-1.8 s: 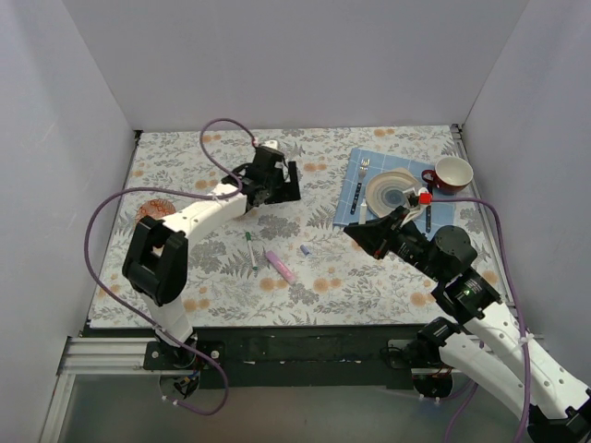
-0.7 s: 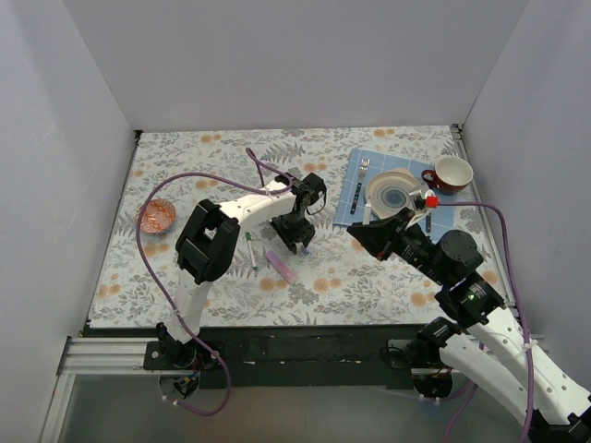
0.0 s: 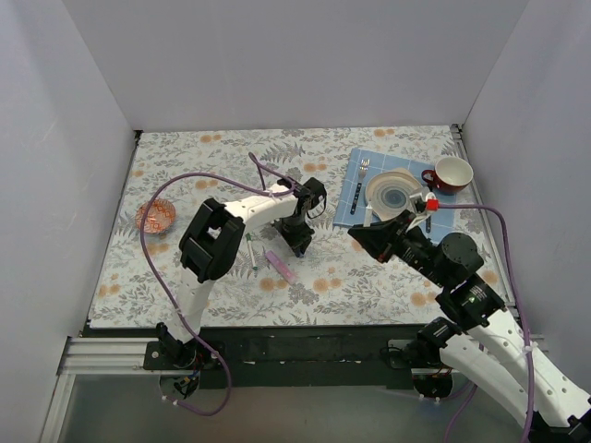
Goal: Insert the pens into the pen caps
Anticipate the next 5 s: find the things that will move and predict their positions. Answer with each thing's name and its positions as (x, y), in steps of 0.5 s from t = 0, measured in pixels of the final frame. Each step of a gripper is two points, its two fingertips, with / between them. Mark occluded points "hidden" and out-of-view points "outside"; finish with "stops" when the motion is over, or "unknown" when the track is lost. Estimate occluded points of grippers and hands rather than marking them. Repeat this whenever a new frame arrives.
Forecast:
blue pen cap: (301, 253) hidden hidden (307, 230) (306, 233) (306, 233) (306, 235) (306, 236) hidden hidden (301, 231)
white pen: (368, 221) (342, 245) (324, 259) (316, 257) (312, 254) (311, 254) (311, 255) (311, 252) (310, 249) stops
robot's left gripper: (298, 255)/(300, 253) (292, 253)/(294, 251) (297, 233)/(300, 231) (304, 226)/(306, 225) (303, 229)/(306, 228) (303, 228)/(305, 227) (303, 231)/(305, 230) (305, 233)/(308, 232) (304, 231)/(319, 227) (299, 222)/(315, 222) (300, 216)/(310, 218)
robot's right gripper: (349, 228)/(351, 227) (330, 268)/(331, 267) (315, 277)/(315, 276) (306, 270)/(307, 270) (303, 267)/(304, 266) (302, 267)/(303, 266) (302, 266)/(303, 266) (300, 263)/(301, 262) (296, 252)/(296, 251) (291, 258)/(292, 257) (293, 259)/(294, 257)

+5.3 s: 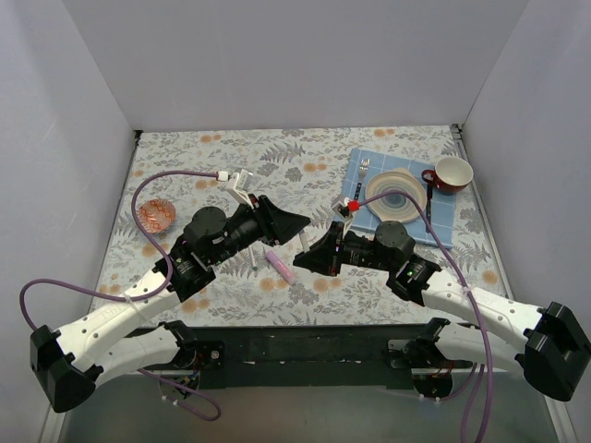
blue pen cap: (301, 231) (300, 224) (299, 219) (298, 216) (297, 213) (297, 208) (299, 201) (303, 193) (314, 176) (317, 175) (305, 208)
white pen: (306, 248) (305, 240) (305, 235) (304, 231) (304, 227) (305, 222) (307, 215) (311, 207) (320, 192) (323, 193) (311, 225)
robot's left gripper: (301, 216)/(309, 217) (306, 213)/(308, 213) (296, 208)/(298, 209) (292, 206)/(293, 205) (295, 204)/(297, 204) (300, 201)/(301, 201) (304, 196)/(305, 195) (306, 186)/(307, 186) (309, 183)/(310, 182) (301, 202)/(322, 202) (249, 209)/(282, 212)
robot's right gripper: (293, 260)/(294, 258) (294, 255)/(294, 253) (291, 247)/(292, 245) (290, 242)/(291, 240) (296, 237)/(297, 235) (298, 233)/(299, 232) (300, 227)/(301, 226) (303, 218)/(303, 216) (304, 213)/(304, 211) (316, 220)/(317, 219) (303, 266)/(305, 265)

